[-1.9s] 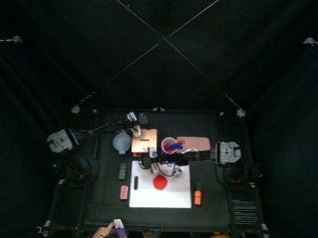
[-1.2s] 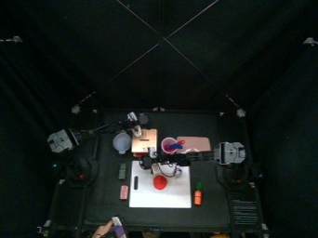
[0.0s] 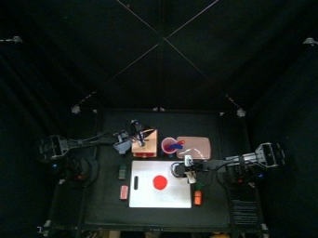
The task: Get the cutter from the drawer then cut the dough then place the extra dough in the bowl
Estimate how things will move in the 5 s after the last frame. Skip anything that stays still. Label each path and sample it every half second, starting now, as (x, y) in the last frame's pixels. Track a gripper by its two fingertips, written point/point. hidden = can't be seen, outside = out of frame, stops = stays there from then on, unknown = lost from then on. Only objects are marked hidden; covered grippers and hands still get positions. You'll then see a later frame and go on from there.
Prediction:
round metal cutter: (178, 172) (178, 172) (172, 175) (166, 177) (161, 180) stops
left gripper: (155, 129)/(156, 130) (155, 137)/(155, 139) (154, 145)/(154, 147) (154, 154)/(154, 155) (154, 159)/(154, 160) (154, 159)/(154, 160) (154, 159)/(154, 160) (154, 159)/(154, 160) (153, 160)/(153, 163) (152, 164)/(152, 171) (155, 172)/(154, 181)
right gripper: (176, 167)/(177, 176) (177, 169)/(178, 176) (172, 171)/(172, 178) (166, 174)/(167, 180) (161, 177)/(162, 183) (160, 178)/(161, 184) (160, 178)/(161, 184) (160, 178)/(161, 185) (159, 179)/(161, 186) (160, 178)/(162, 185) (162, 176)/(164, 183)

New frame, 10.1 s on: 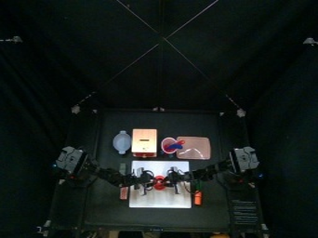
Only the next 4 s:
left gripper: (157, 180)/(157, 184) (158, 180)/(158, 185) (158, 179)/(158, 186) (158, 180)/(157, 188) (156, 179)/(155, 186) (155, 180)/(154, 184) (154, 186)/(154, 188) stops

